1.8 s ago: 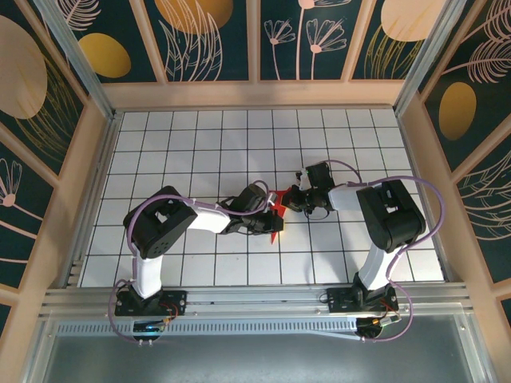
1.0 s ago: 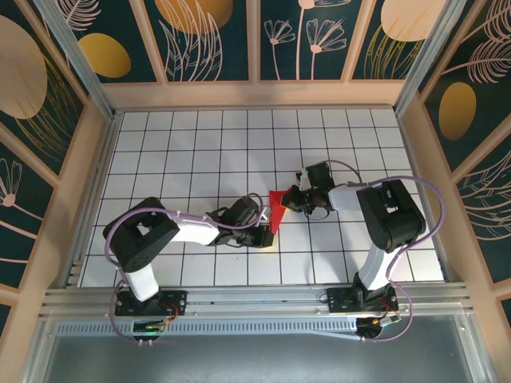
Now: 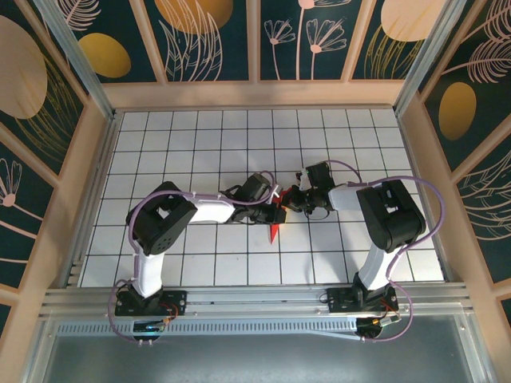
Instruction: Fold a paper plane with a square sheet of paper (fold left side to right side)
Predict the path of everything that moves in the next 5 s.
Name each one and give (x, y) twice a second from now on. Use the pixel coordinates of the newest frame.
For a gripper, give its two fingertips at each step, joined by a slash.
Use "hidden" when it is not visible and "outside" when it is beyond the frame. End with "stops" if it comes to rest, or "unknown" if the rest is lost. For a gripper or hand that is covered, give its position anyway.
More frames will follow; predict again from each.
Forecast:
red folded paper plane: (277, 211) (277, 211) (276, 211) (277, 211) (278, 209) (279, 209) (278, 210) (280, 210) (279, 191) (263, 189) (257, 195)
robot's left gripper: (285, 220)/(285, 220) (284, 222)/(284, 222) (278, 231)/(278, 231) (269, 244)/(269, 244) (263, 233)/(263, 233) (229, 202)/(236, 202) (210, 195)/(231, 194) (207, 194)/(229, 193) (201, 187)/(226, 184) (192, 185)/(214, 177) (193, 188)/(215, 180)
robot's right gripper: (282, 205)/(282, 205) (282, 205)/(282, 205) (282, 206)/(282, 206) (282, 206)/(282, 206) (284, 194)/(285, 194) (282, 195)/(294, 198) (268, 202)/(285, 202) (281, 204)/(284, 204) (287, 187)/(287, 187) (267, 184)/(267, 184) (267, 191)/(267, 191)

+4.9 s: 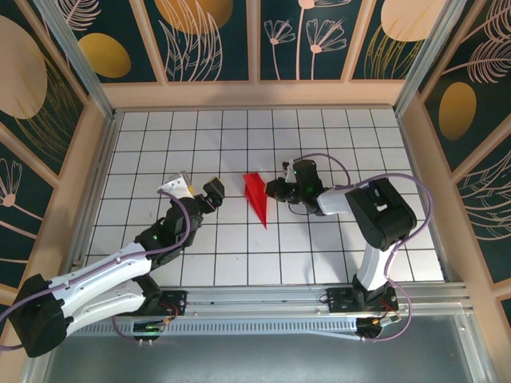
red folded paper plane: (256, 195) (261, 196) (263, 198) (264, 199) (264, 200) (262, 201) (263, 202) (265, 202) stops
robot's left gripper: (192, 187)/(214, 179) (203, 188)/(226, 180) (220, 193)/(236, 184) (244, 196)/(255, 190) (249, 197)/(254, 194) (249, 199)/(253, 197) (252, 197)/(256, 195) (255, 196)/(260, 194) stops
robot's right gripper: (265, 190)/(265, 190) (270, 194)/(270, 194) (271, 194)/(271, 194) (271, 196)/(272, 196) (274, 198)/(274, 198) (273, 195)/(279, 196) (269, 192)/(277, 193) (265, 205)/(273, 205) (262, 209)/(271, 209) (264, 210)/(272, 210) (267, 211)/(272, 211)

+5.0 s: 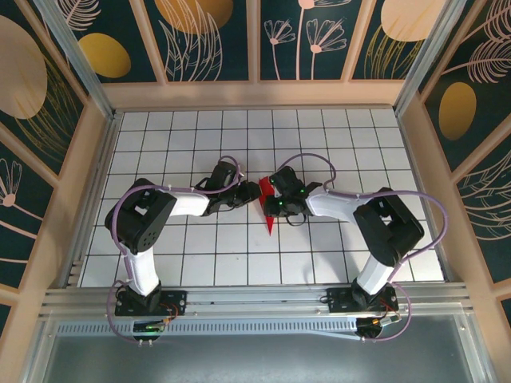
red folded paper plane: (267, 201) (266, 198) (265, 195) (274, 171) (277, 165) stops
robot's left gripper: (256, 196)/(261, 193) (256, 195)/(261, 193) (234, 182)/(244, 178) (189, 181)/(206, 175) (182, 189)/(201, 182) (184, 192)/(205, 185) (184, 192)/(205, 185) (184, 192)/(205, 185) (185, 192)/(206, 185) stops
robot's right gripper: (267, 211)/(272, 211) (264, 213)/(268, 213) (267, 205)/(267, 205) (278, 170)/(278, 170) (279, 171)/(279, 171) (280, 173)/(280, 173) (276, 174)/(281, 174) (276, 174)/(284, 174) (276, 173)/(284, 173) (275, 173)/(284, 173) (276, 170)/(287, 170)

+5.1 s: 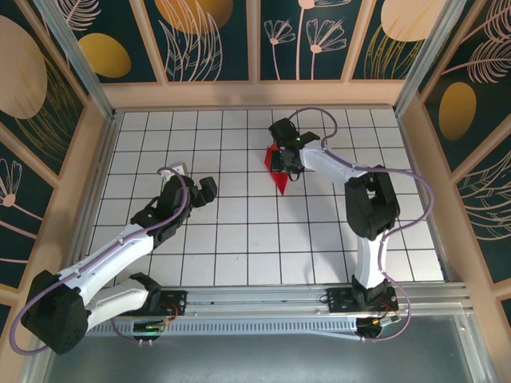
robot's left gripper: (182, 189)/(208, 182) (172, 181)/(200, 172) (148, 179)/(179, 168) (140, 179)/(171, 169) (141, 179)/(173, 169) (143, 179)/(174, 171) (128, 184)/(157, 173) (134, 179)/(163, 171) (128, 179)/(157, 171) (134, 180)/(163, 174) (131, 176)/(159, 169)
robot's right gripper: (276, 168)/(289, 168) (299, 161)/(322, 164) (336, 161)/(361, 171) (354, 171)/(379, 182) (352, 175)/(378, 183) (348, 176)/(374, 181) (349, 170)/(375, 175) stops

